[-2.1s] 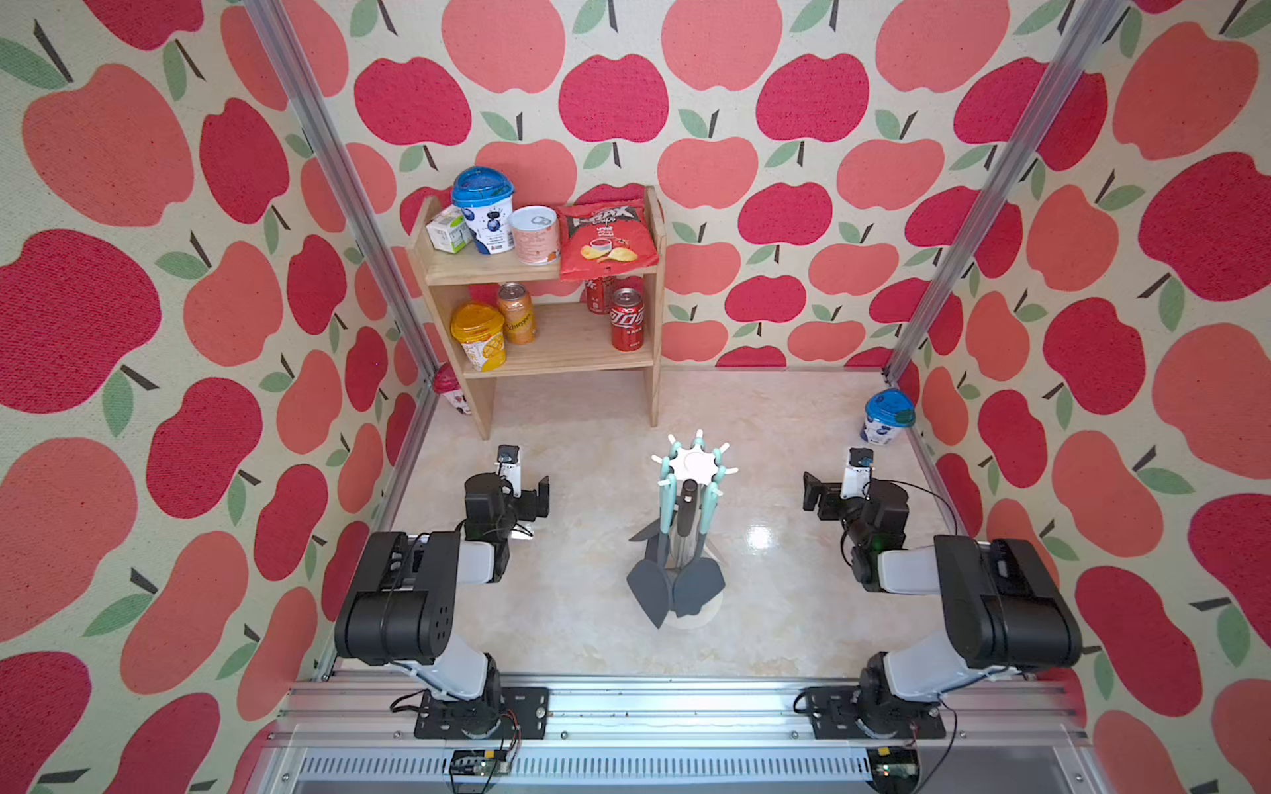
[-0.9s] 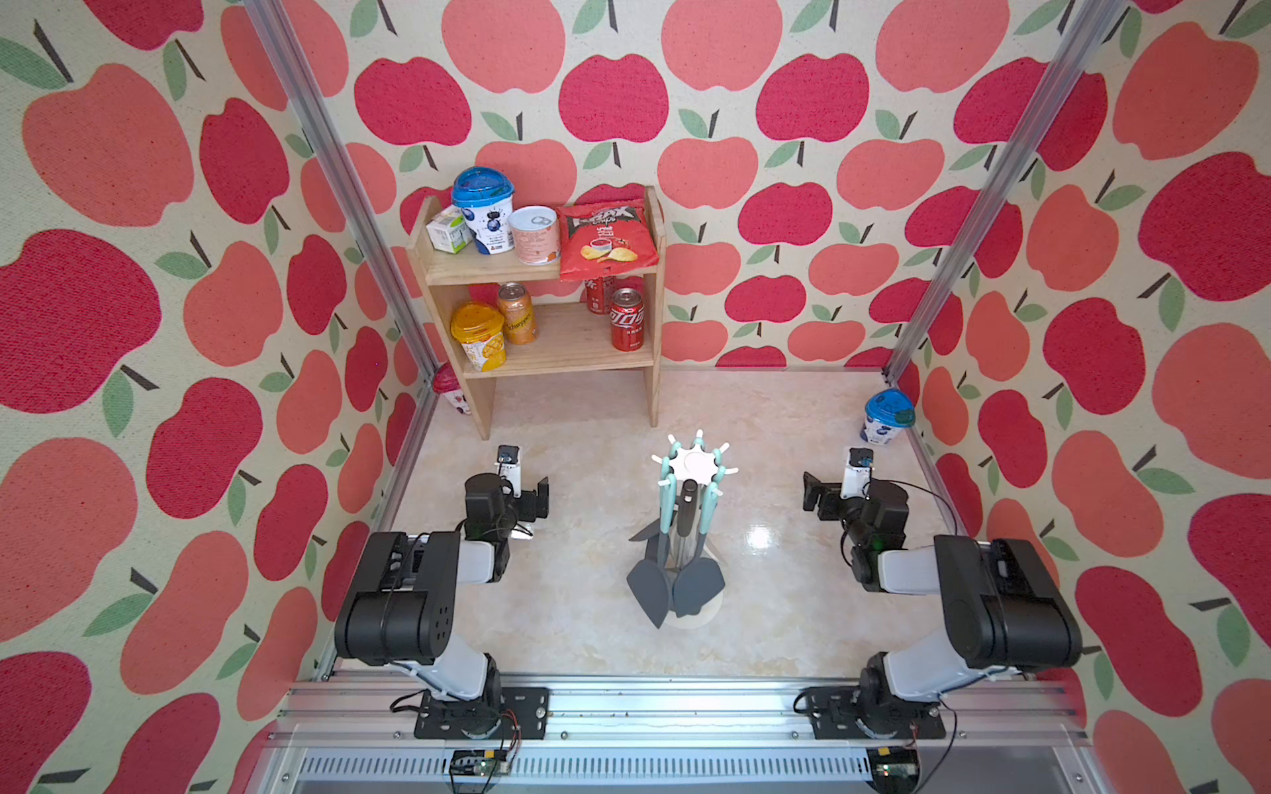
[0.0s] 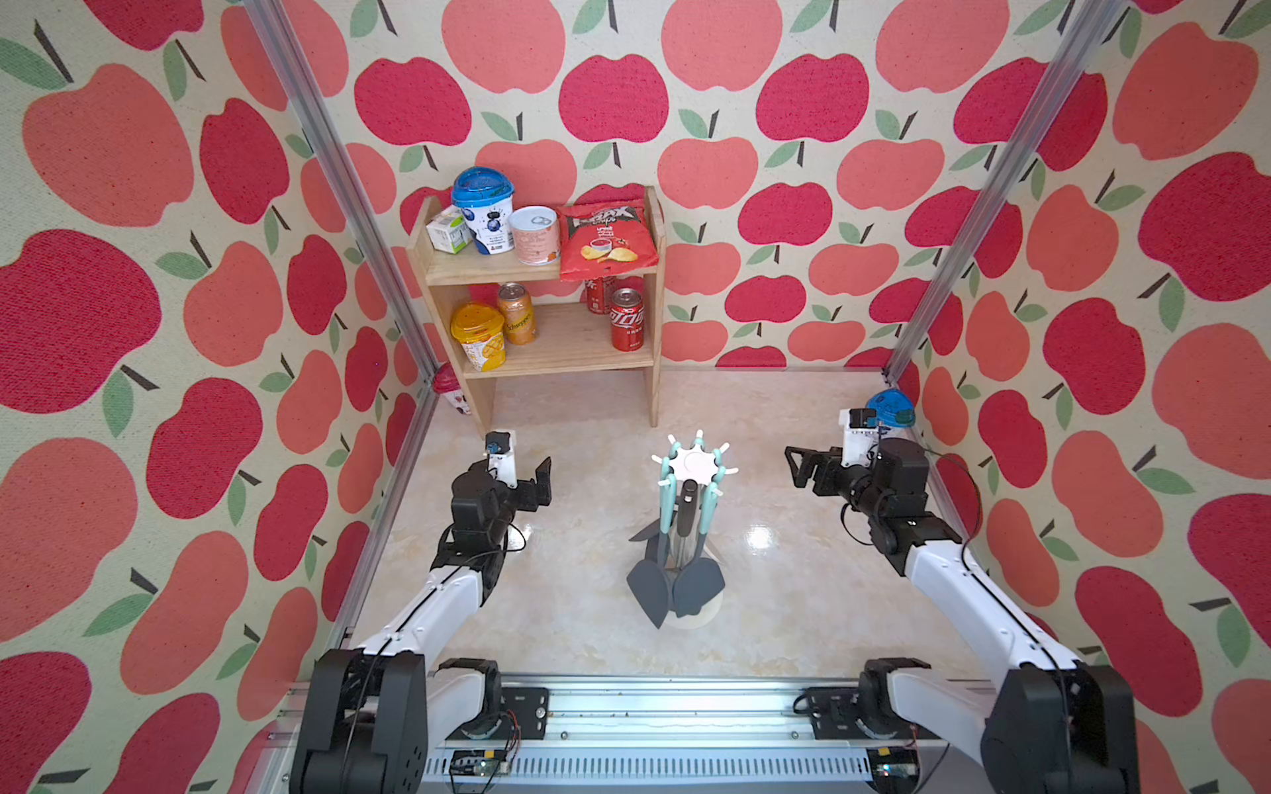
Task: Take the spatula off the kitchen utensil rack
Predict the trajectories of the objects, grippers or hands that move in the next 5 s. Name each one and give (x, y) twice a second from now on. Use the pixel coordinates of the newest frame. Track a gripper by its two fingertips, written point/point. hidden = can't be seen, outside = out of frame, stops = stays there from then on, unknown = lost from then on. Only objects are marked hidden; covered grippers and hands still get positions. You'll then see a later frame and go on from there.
robot's left gripper: (505, 456)/(549, 461) (533, 449)/(577, 465) (559, 466)/(596, 494) (588, 478)/(619, 517) (634, 489)/(656, 538) (656, 495)/(672, 537) (669, 502)/(680, 530) (673, 514)/(677, 526) stops
robot's right gripper: (788, 449)/(830, 451) (796, 463)/(838, 465) (783, 480)/(823, 480) (780, 469)/(820, 467) (778, 461)/(814, 457) (775, 463)/(809, 459) (770, 458)/(803, 453) (752, 459)/(784, 448) (746, 479)/(773, 462) (729, 501)/(749, 477) (734, 500)/(748, 481)

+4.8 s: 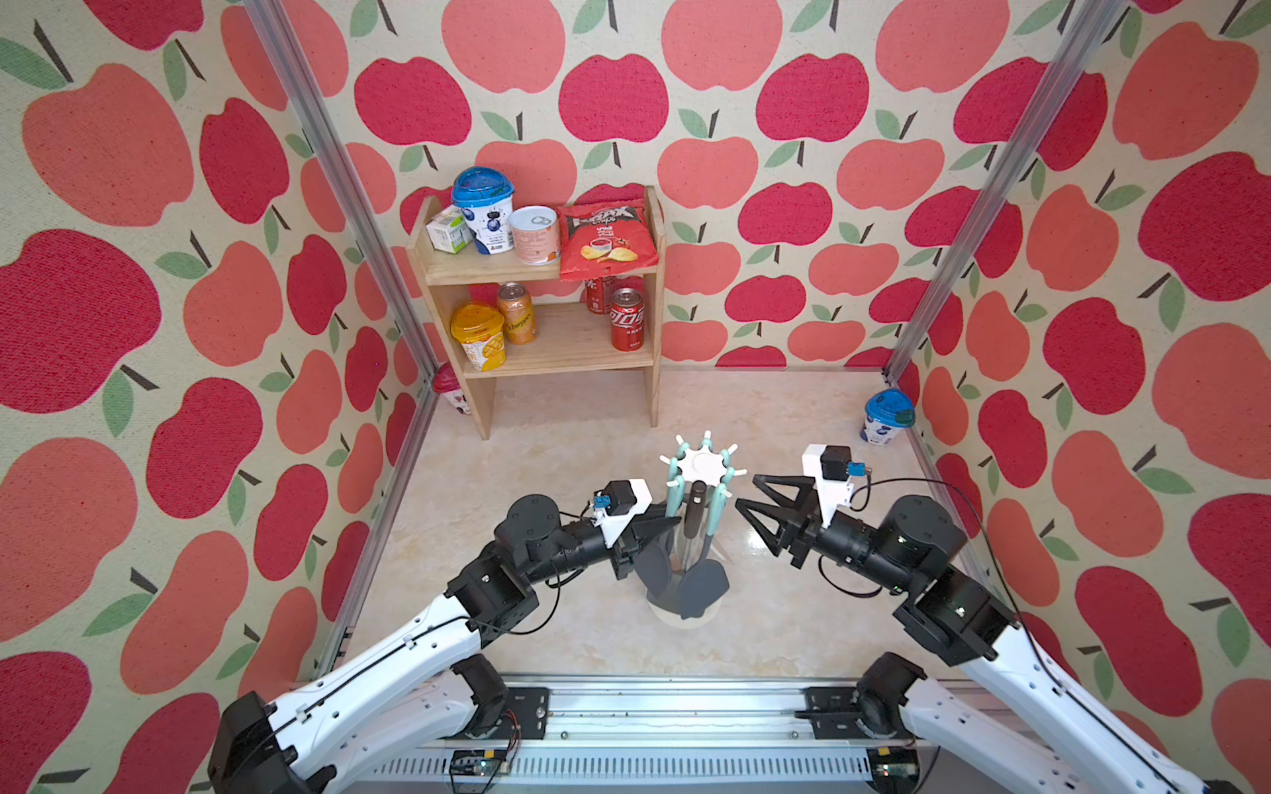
cream spatula with mint handle: (715, 518) (715, 517) (715, 516) (715, 516) (715, 513) (719, 505) (730, 496) (756, 486) (776, 481) (813, 475) (850, 468)
robot's right gripper: (737, 501)/(753, 480) (721, 501)/(734, 483) (713, 505)/(723, 489) (709, 503)/(716, 489) (707, 492)/(712, 483) (710, 487)/(713, 482) (724, 476)/(728, 471) (751, 465)/(756, 461) (772, 461)/(777, 458) (800, 444)/(806, 443) (847, 442)/(854, 442)

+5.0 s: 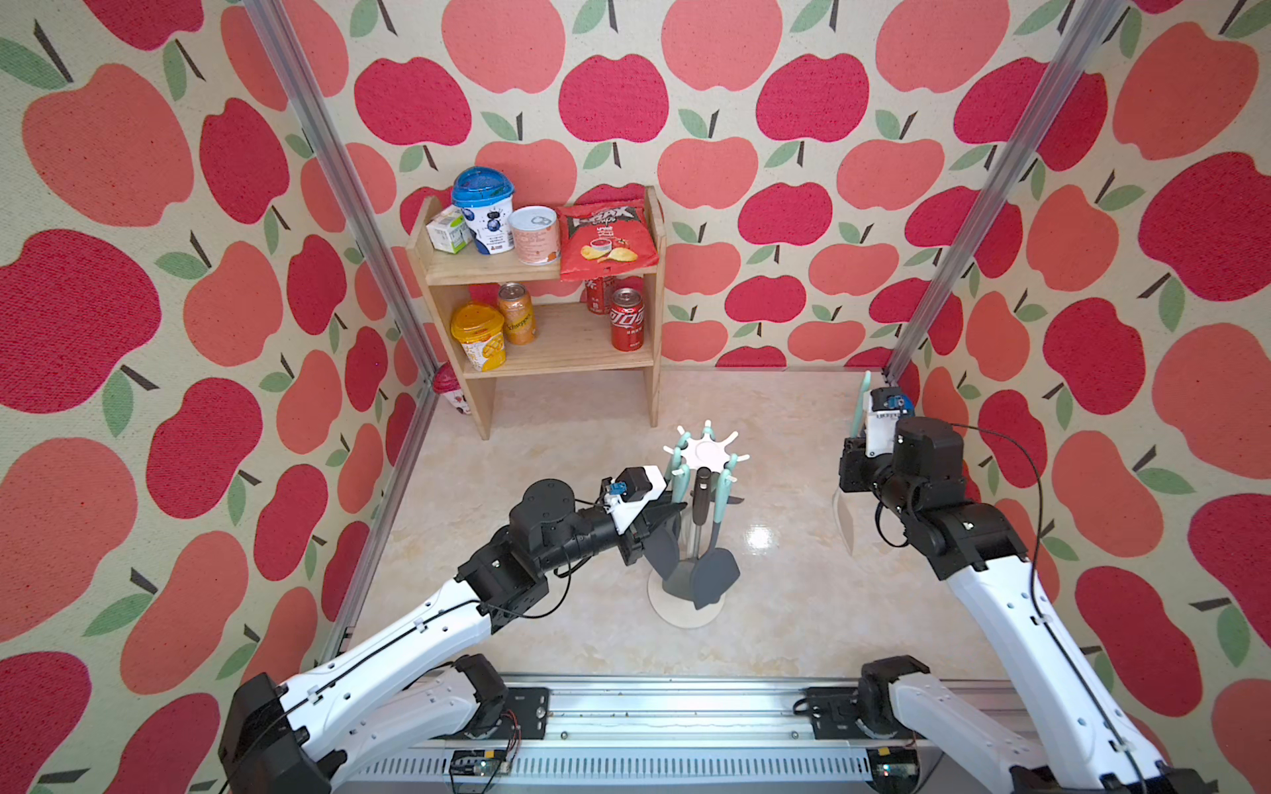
cream spatula with mint handle: (850, 468) (866, 468) (873, 468) (885, 478) (883, 495) (880, 509) (879, 512) (877, 514) (875, 514) stops
robot's right gripper: (847, 442)/(854, 442) (864, 442)/(870, 443) (864, 427)/(870, 427) (881, 444)/(888, 444) (871, 466)/(876, 466) (871, 470)/(877, 470) (869, 474)/(875, 473) (865, 476)/(871, 475) (860, 481)/(866, 480) stops

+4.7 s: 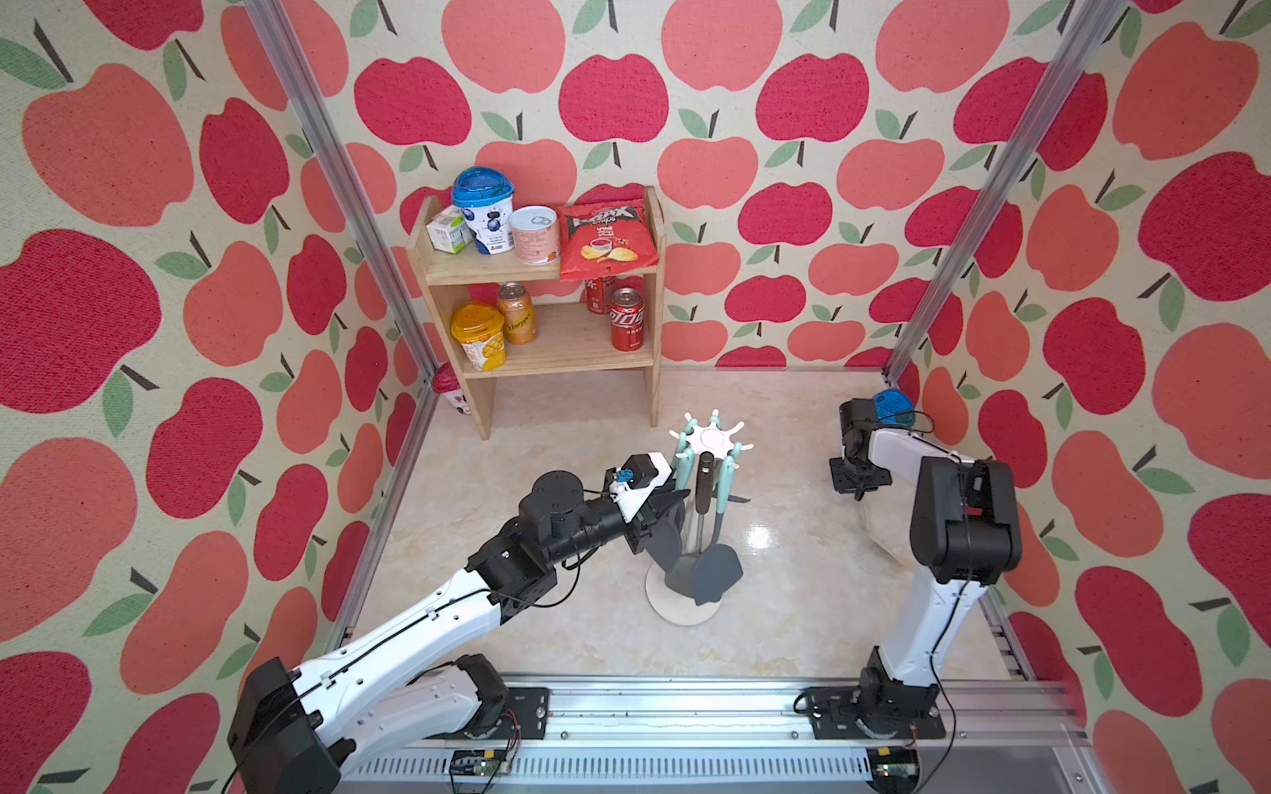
robot's right gripper: (855, 486)/(860, 486) (844, 487)/(854, 486) (836, 465)/(850, 464) (799, 433)/(814, 433) (794, 438)/(808, 436) (773, 476)/(785, 469) (764, 492)/(774, 482) (750, 508)/(759, 495) (734, 510)/(744, 494) (719, 506)/(730, 490) (714, 502)/(724, 487)

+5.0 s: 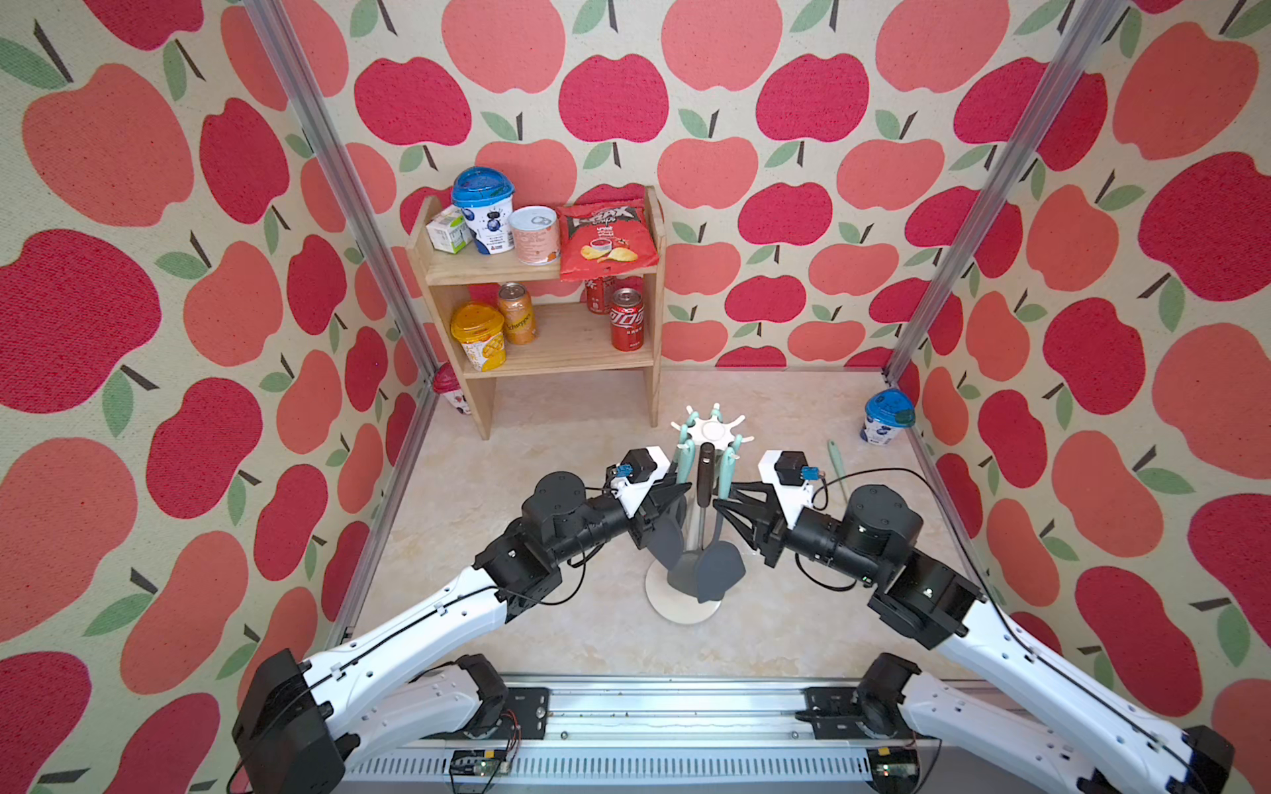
dark grey spatula with mint handle: (721, 532) (722, 531) (724, 530) (729, 532) (733, 536) (750, 526) (767, 516) (785, 503) (811, 500) (817, 497) (821, 490)
robot's right gripper: (714, 502)/(724, 487) (715, 496)/(719, 488) (715, 496)/(719, 489) (722, 499)/(726, 492) (726, 502)/(730, 495) (743, 499)/(747, 492) (762, 478)/(768, 473) (780, 462)/(787, 459) (811, 453)/(818, 451) (814, 448)/(821, 447) (814, 441)/(821, 440)

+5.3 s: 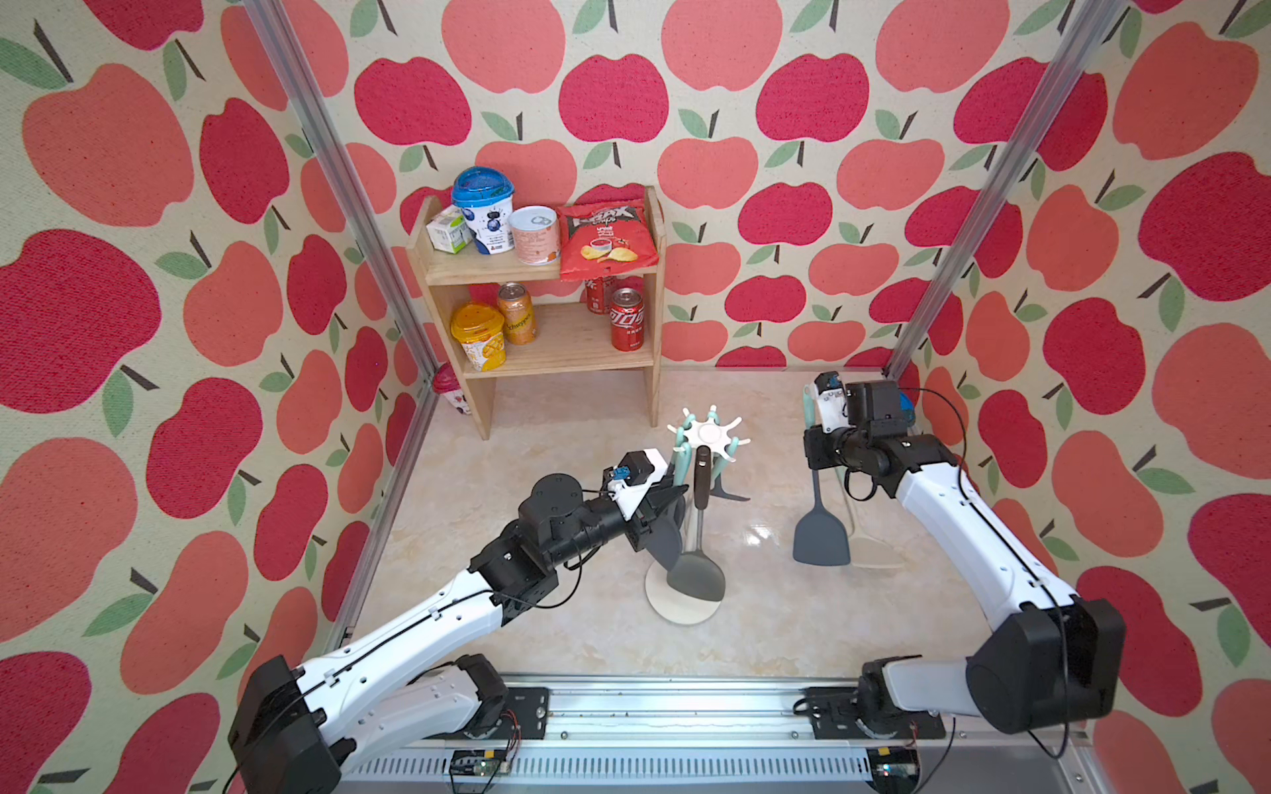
robot's right gripper: (807, 439)/(813, 438) (803, 439)/(810, 438) (798, 444)/(804, 443) (792, 446)/(798, 445) (789, 451)/(795, 452) (792, 453)/(798, 454) (791, 457)/(797, 458) (791, 460)/(796, 461) (792, 465)/(797, 466) (790, 465)/(798, 467) (791, 450)/(806, 453)

